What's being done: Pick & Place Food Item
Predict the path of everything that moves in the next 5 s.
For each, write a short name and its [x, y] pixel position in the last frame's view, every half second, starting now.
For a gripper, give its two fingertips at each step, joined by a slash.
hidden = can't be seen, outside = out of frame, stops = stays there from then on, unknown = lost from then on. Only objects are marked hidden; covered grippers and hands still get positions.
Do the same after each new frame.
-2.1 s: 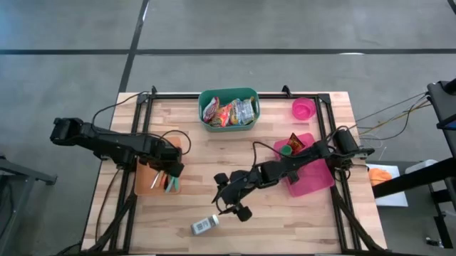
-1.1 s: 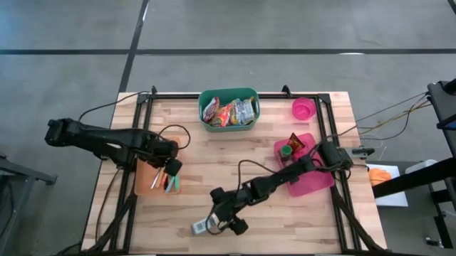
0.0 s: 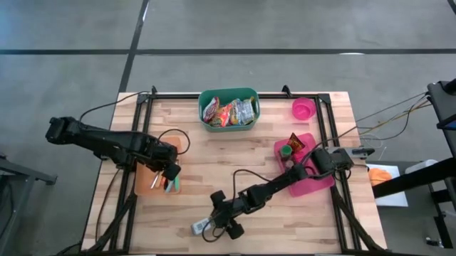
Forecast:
white-capped spice jar: [204, 225] [206, 225] [228, 206] [249, 186] [269, 179] [281, 180] [292, 181] [310, 178] [316, 174] [313, 171] [310, 172]
robot's right gripper: [217, 228]/[211, 217] [217, 228]/[213, 219] [227, 216]/[223, 206] [252, 194]/[253, 184] [282, 190]/[285, 180] [293, 194]/[297, 184] [298, 192]/[301, 182] [320, 190]/[325, 183] [317, 183]/[324, 177] [313, 180]/[319, 173] [308, 179]/[313, 173]

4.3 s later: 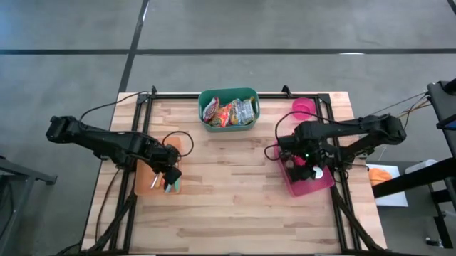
white-capped spice jar: [314, 171] [311, 171] [308, 172] [306, 173] stops
robot's left gripper: [168, 172]/[175, 178] [168, 172]/[175, 178] [168, 172]/[175, 178] [168, 172]/[175, 178] [168, 172]/[175, 178] [168, 172]/[175, 178] [183, 171]/[186, 176] [192, 151]/[192, 151] [173, 139]/[173, 139] [168, 137]/[168, 138] [168, 142]/[168, 142]
robot's right gripper: [314, 180]/[321, 174] [311, 179]/[316, 172] [306, 180]/[312, 172] [306, 181]/[312, 172] [303, 181]/[310, 172] [302, 176]/[308, 166] [285, 157]/[287, 153] [261, 136]/[261, 135] [282, 127]/[282, 126] [289, 129]/[289, 128] [286, 138]/[286, 138]

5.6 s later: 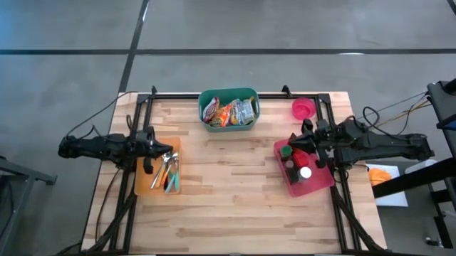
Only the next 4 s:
robot's left gripper: [173, 148]/[173, 149] [176, 156]/[176, 157] [176, 158]/[176, 158] [176, 159]/[176, 159] stops
robot's right gripper: [287, 143]/[287, 142] [292, 152]/[292, 151] [293, 159]/[293, 158] [289, 162]/[288, 161] stops

